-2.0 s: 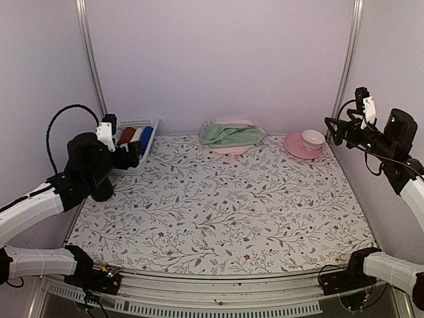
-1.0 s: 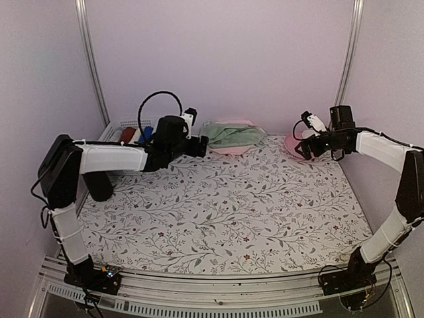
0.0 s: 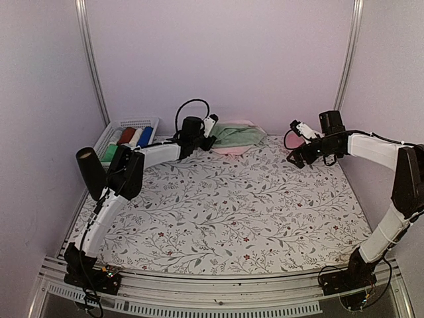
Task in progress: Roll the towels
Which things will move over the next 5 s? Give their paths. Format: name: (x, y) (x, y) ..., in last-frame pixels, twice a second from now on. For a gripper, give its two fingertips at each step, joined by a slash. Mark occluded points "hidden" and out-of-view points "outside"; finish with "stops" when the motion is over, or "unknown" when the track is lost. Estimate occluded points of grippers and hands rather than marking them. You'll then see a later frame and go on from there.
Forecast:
green panda towel: (231, 135) (231, 135) (231, 135) (232, 134) (238, 136) (257, 162) (246, 186) (240, 197) stops
robot's left gripper: (204, 130)/(215, 138) (207, 139)/(213, 150) (210, 145)/(210, 145) (214, 136)/(214, 136) (232, 106)/(232, 106) (239, 129)/(239, 129) (220, 176)/(222, 177) (194, 175)/(214, 183) (184, 174)/(207, 183) (180, 173)/(204, 182) (180, 174)/(204, 183)
robot's right gripper: (287, 159)/(302, 147) (286, 160)/(302, 148) (284, 161)/(299, 148) (280, 164)/(295, 150) (280, 164)/(295, 149) (278, 172)/(286, 153) (259, 194)/(261, 170) (258, 191)/(265, 173) (267, 200)/(275, 192) (269, 211)/(276, 206) (269, 216)/(273, 213)

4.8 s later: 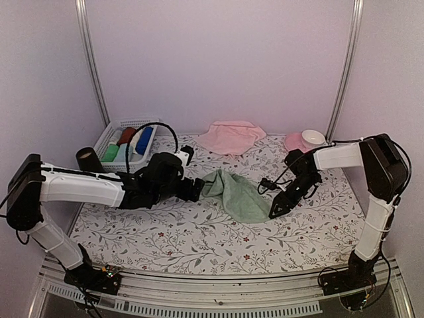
green panda towel: (239, 197) (240, 195) (263, 181) (282, 178) (284, 183) (284, 183) (281, 181) (265, 172) (277, 178) (278, 182) (278, 183)
robot's left gripper: (180, 174)/(204, 183) (181, 175)/(205, 184) (183, 173)/(207, 183) (206, 169)/(229, 181) (235, 167)/(245, 186) (242, 167)/(247, 180) (250, 176)/(250, 179) (233, 160)/(233, 160) (258, 192)/(262, 199) (234, 179)/(243, 205) (234, 192)/(238, 214)
robot's right gripper: (270, 217)/(275, 213) (270, 215)/(270, 215) (289, 143)/(289, 143) (301, 148)/(301, 147) (301, 148)/(302, 147) (301, 148)/(302, 148) (300, 149)/(301, 148) (306, 142)/(306, 141) (315, 136)/(315, 136) stops

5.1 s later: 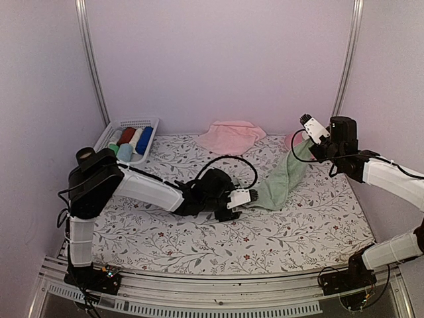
green panda towel: (278, 183) (278, 183) (278, 183) (270, 184) (249, 188) (248, 208) (244, 212) (241, 204) (241, 193) (240, 185) (239, 187)
robot's left gripper: (236, 193)/(240, 213) (245, 199)/(247, 213) (248, 201)/(250, 212) (247, 203)/(247, 203) (196, 149)/(197, 149) (170, 172)/(170, 172) (168, 174)/(168, 174) (185, 171)/(185, 171) (179, 168)/(179, 168) (176, 159)/(176, 159) (177, 163)/(177, 163)
robot's right gripper: (315, 137)/(315, 136) (315, 137)/(315, 137) (314, 138)/(314, 137) (312, 139)/(313, 139) (311, 149)/(311, 148) (329, 168)/(329, 167) (325, 165)/(325, 165) (297, 163)/(298, 163) (299, 155)/(299, 155) (297, 152)/(297, 152) (299, 159)/(299, 159)

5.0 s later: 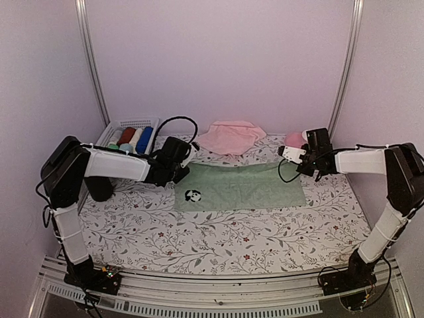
green panda towel: (239, 187) (240, 192) (240, 196) stops
robot's left gripper: (177, 163)/(177, 163) (174, 181)/(174, 181) (175, 196)/(175, 196) (175, 202)/(175, 202) (176, 204)/(176, 205) (175, 206)/(175, 206) (175, 208)/(175, 208) (171, 205)/(177, 214) (166, 179)/(185, 201) (166, 177)/(183, 190) (162, 177)/(175, 188)
robot's right gripper: (299, 159)/(299, 159) (304, 173)/(305, 173) (306, 183)/(306, 183) (306, 196)/(306, 196) (304, 200)/(304, 200) (305, 199)/(305, 198) (305, 199)/(305, 198) (306, 205)/(307, 196) (301, 185)/(304, 165) (300, 174)/(309, 168) (296, 178)/(299, 177)

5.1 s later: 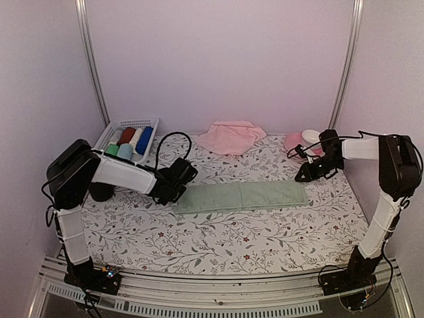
green panda towel: (241, 197) (241, 197) (241, 197) (241, 197) (241, 197) (241, 197) (255, 195) (284, 191) (269, 192) (264, 193) (262, 193)
robot's left gripper: (161, 177)/(174, 188) (162, 180)/(175, 191) (160, 176)/(177, 189) (152, 158)/(177, 170) (155, 175)/(179, 189) (148, 177)/(172, 190) (146, 176)/(171, 189) (148, 177)/(172, 190) (148, 177)/(173, 191) (149, 179)/(173, 193) (150, 181)/(173, 195)
robot's right gripper: (296, 179)/(298, 178) (296, 182)/(298, 182) (294, 177)/(304, 175) (299, 180)/(310, 178) (298, 192)/(307, 191) (294, 192)/(300, 192) (304, 192)/(304, 192) (331, 172)/(332, 172) (287, 171)/(287, 171) (263, 173)/(263, 173) (254, 179)/(255, 178)

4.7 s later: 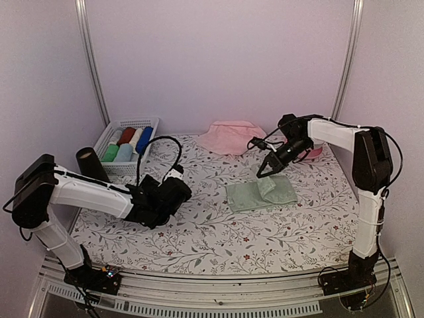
green panda towel: (262, 193) (262, 193) (261, 193) (261, 193) (261, 193) (261, 194) (257, 196) (254, 197) stops
robot's left gripper: (149, 180)/(173, 194) (151, 181)/(174, 195) (152, 182)/(175, 196) (165, 183)/(187, 198) (241, 171)/(247, 175) (251, 198)/(251, 198) (238, 208)/(238, 208) (223, 200)/(236, 208) (229, 177)/(236, 180) (221, 184)/(225, 185) (217, 187)/(221, 189)
robot's right gripper: (258, 176)/(258, 176) (252, 182)/(252, 182) (245, 188)/(247, 187) (255, 184)/(257, 183) (275, 176)/(277, 176) (276, 179)/(278, 178) (277, 180)/(279, 179) (277, 181)/(280, 180) (275, 170)/(277, 170) (272, 179)/(273, 179) (274, 184)/(275, 184)

